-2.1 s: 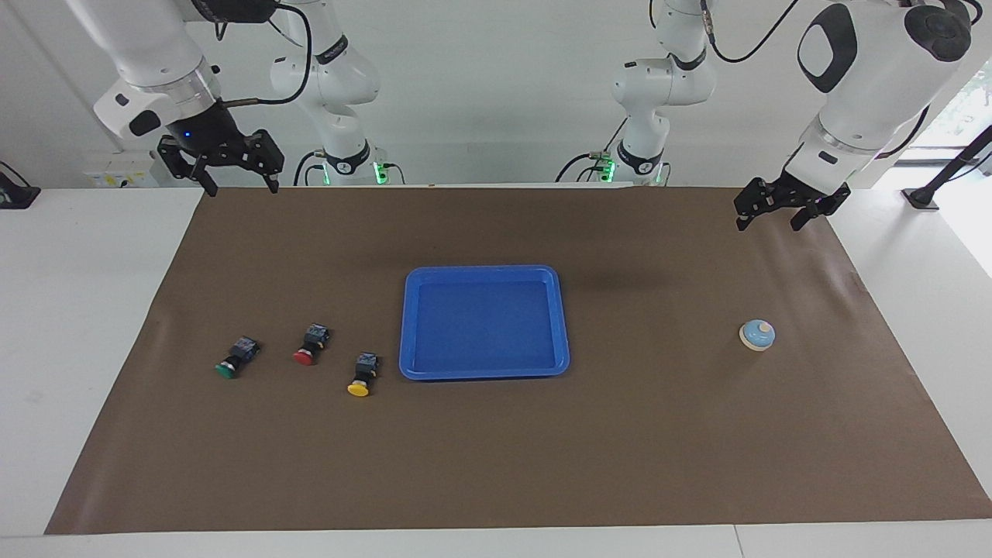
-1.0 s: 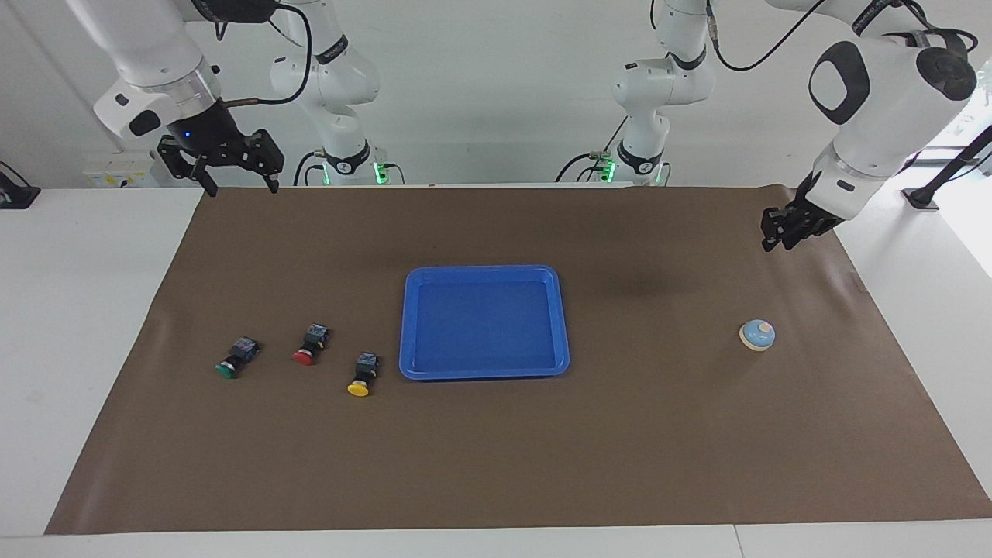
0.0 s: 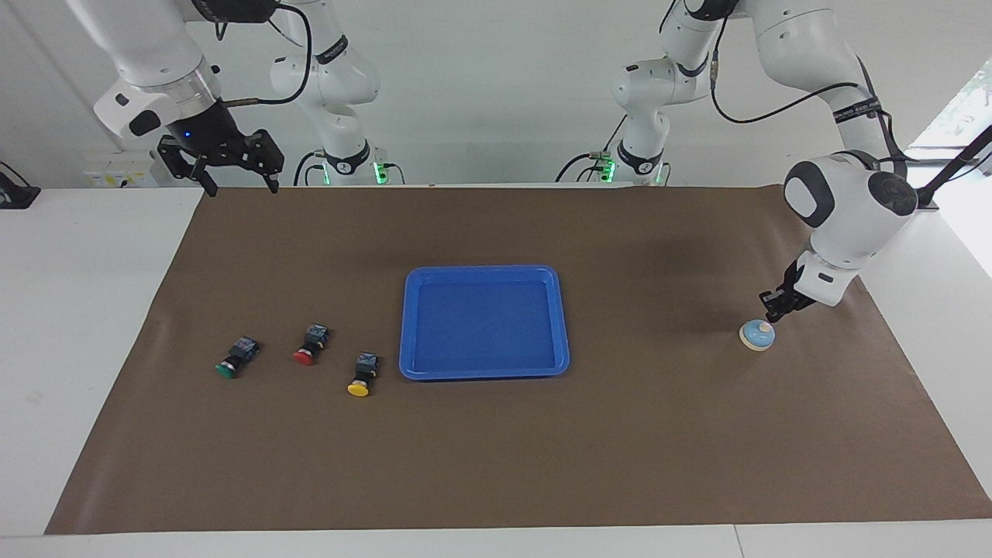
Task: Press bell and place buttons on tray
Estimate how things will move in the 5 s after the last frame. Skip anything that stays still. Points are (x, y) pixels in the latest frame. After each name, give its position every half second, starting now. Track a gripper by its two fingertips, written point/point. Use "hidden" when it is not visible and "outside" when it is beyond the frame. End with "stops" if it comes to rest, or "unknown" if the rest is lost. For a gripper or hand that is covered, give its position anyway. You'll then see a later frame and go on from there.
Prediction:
robot's left gripper: (780, 315)/(780, 315) (774, 326)/(774, 325) (775, 270)/(801, 267) (755, 208)/(802, 205) stops
robot's right gripper: (215, 191)/(272, 187) (215, 191)/(272, 187) (215, 191)/(272, 187) (215, 191)/(272, 187) (209, 187)/(265, 185) (231, 214)/(288, 209) (306, 302)/(355, 293) (340, 366)/(385, 357) (344, 381)/(388, 372) (344, 378)/(381, 370) (349, 376)/(368, 372)

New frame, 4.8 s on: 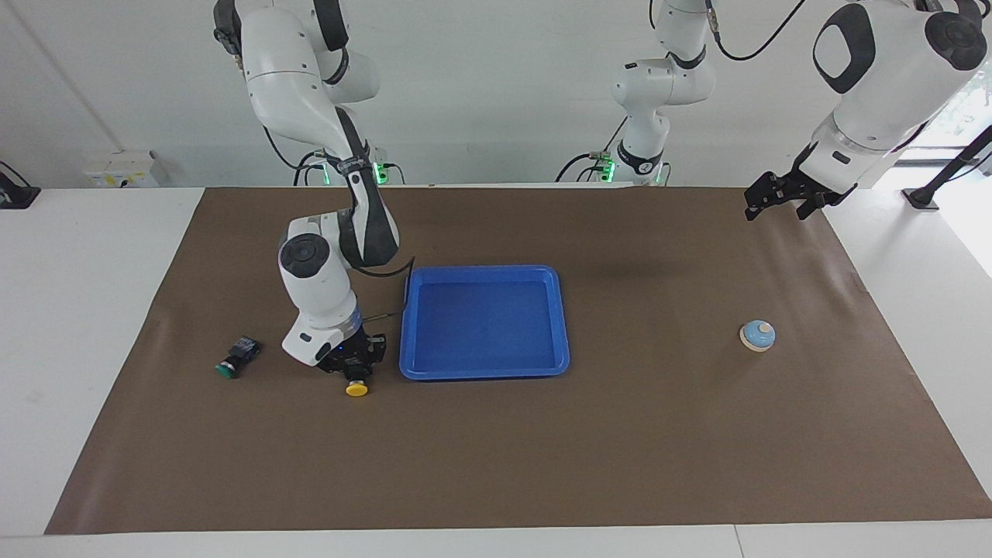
yellow push button: (358, 374) (376, 367) (440, 344) stops
red push button: hidden (312, 344) (312, 344) (312, 344) (312, 344) (312, 344) (312, 344) (312, 344) (312, 344) (315, 343) (383, 325)
robot's right gripper: (348, 376)/(368, 372) (367, 366)/(388, 361) (433, 345)/(453, 343) (432, 345)/(451, 344) (422, 338)/(455, 338) (348, 316)/(396, 319) (271, 335)/(318, 335) (284, 337)/(327, 337) (293, 339)/(329, 339) (307, 343)/(325, 342) (355, 327)/(376, 326)

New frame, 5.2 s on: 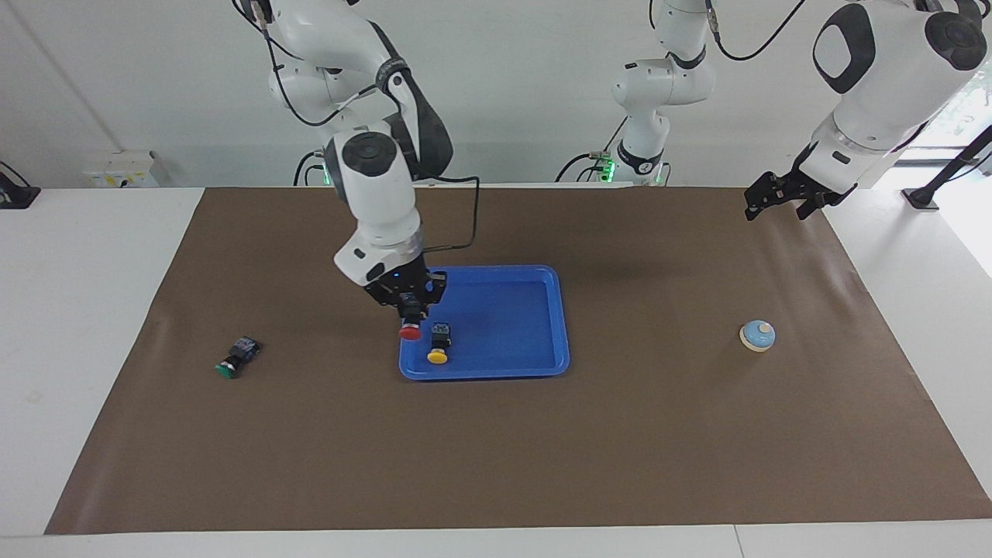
red push button: (409, 318) (484, 321) (474, 346) stops
green push button: (237, 358) (237, 358) (237, 358) (237, 358) (237, 358) (237, 358) (237, 358) (237, 358) (239, 358) (251, 355) (348, 332)
robot's right gripper: (401, 315)/(421, 314) (479, 320)/(498, 320) (467, 343)/(486, 344) (458, 339)/(493, 341) (386, 326)/(434, 330) (248, 333)/(296, 338) (208, 333)/(251, 344) (214, 343)/(253, 355) (234, 350)/(252, 356) (250, 346)/(269, 350) (391, 312)/(412, 315)

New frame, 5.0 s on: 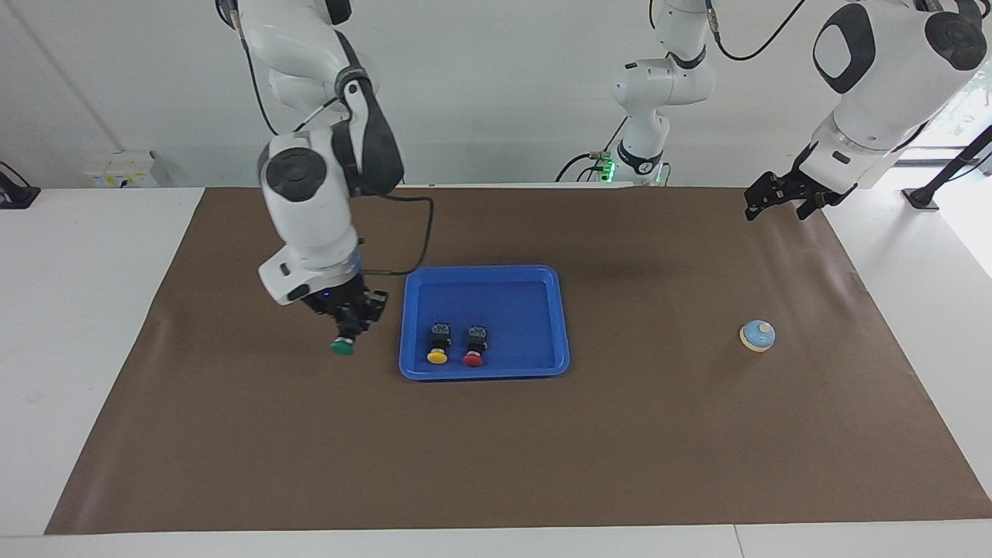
green push button: (347, 332) (497, 314) (510, 342) stops
robot's right gripper: (390, 312)/(411, 315) (495, 310)/(515, 313) (506, 340)/(525, 342) (499, 336)/(530, 341) (439, 319)/(484, 331) (311, 313)/(362, 315) (247, 247)/(303, 244) (247, 204)/(303, 201) (238, 212)/(294, 209) stops

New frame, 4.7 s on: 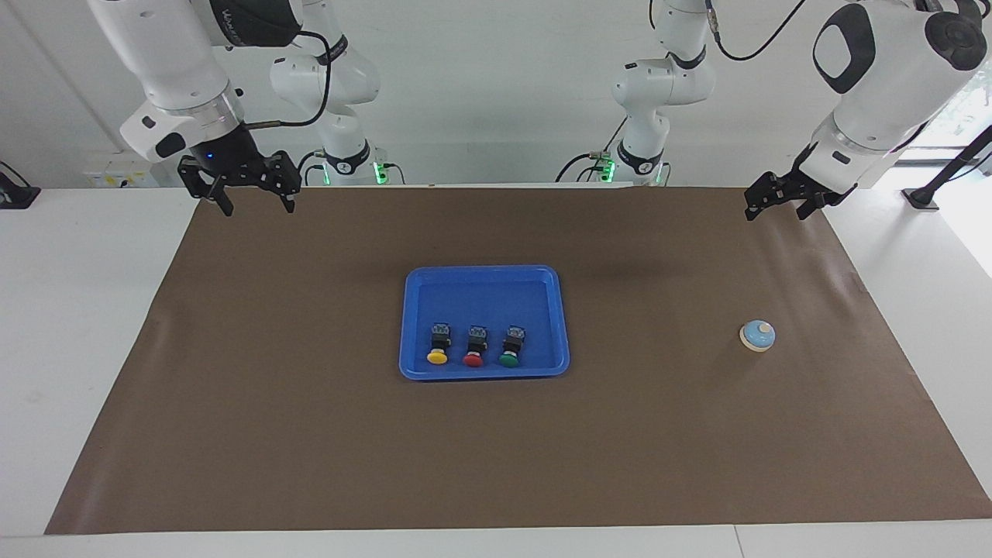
robot's left gripper: (756, 213)/(804, 211) (756, 213)/(804, 211) (756, 213)/(804, 211) (756, 213)/(804, 211) (767, 218)/(811, 215) (801, 261)/(805, 260) (796, 322)/(796, 321) (778, 327)/(778, 327) (783, 319)/(783, 319) (776, 257)/(791, 256) (760, 222)/(809, 222)

